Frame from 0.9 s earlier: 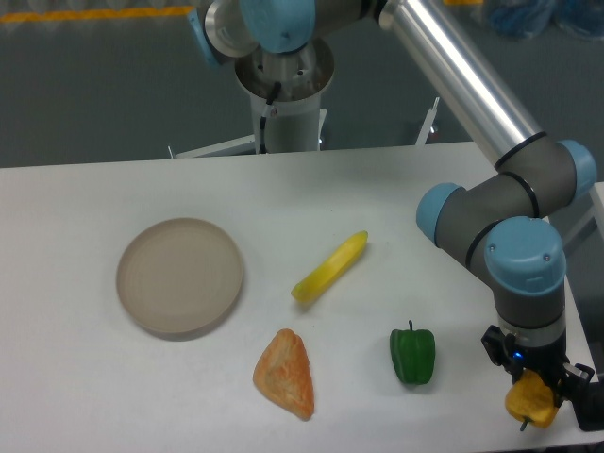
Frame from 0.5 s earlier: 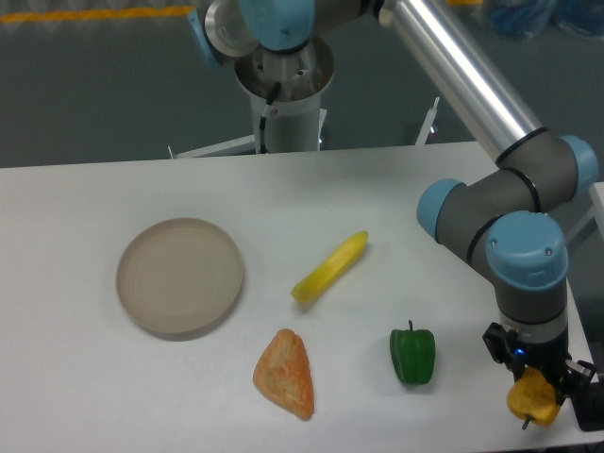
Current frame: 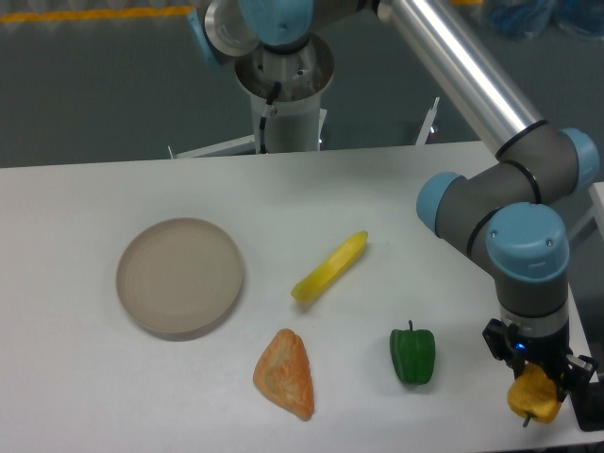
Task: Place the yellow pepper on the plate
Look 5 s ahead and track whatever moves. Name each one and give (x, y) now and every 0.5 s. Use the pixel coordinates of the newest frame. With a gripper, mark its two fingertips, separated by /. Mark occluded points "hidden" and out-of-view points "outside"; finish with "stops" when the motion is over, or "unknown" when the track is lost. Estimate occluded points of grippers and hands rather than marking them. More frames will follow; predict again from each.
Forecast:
yellow bell pepper: (534, 393) (500, 354) (418, 298) (326, 267) (257, 267) (188, 268) (183, 271) (178, 274) (179, 274) stops
gripper: (556, 394)/(539, 386) (532, 369)/(514, 363) (442, 294)/(425, 291) (299, 254)/(284, 252) (233, 261)/(219, 259) (199, 269)/(187, 264) (197, 273)/(184, 269) (191, 274)/(178, 269) (192, 275)/(180, 269) (197, 277)/(175, 266) (207, 273)/(163, 253)

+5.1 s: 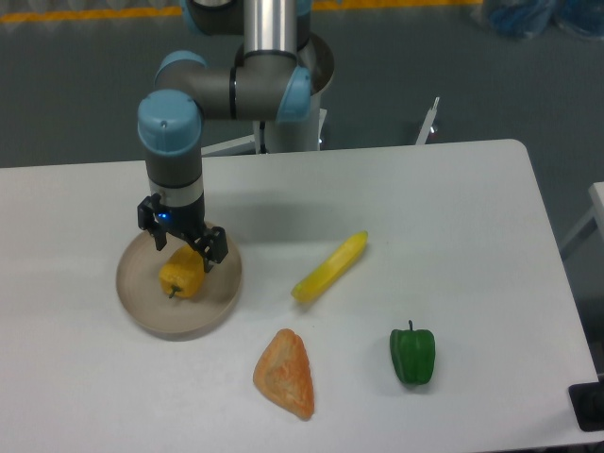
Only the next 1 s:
gripper: (208, 270)/(163, 250) (283, 261)/(235, 244) (424, 239)/(371, 225)

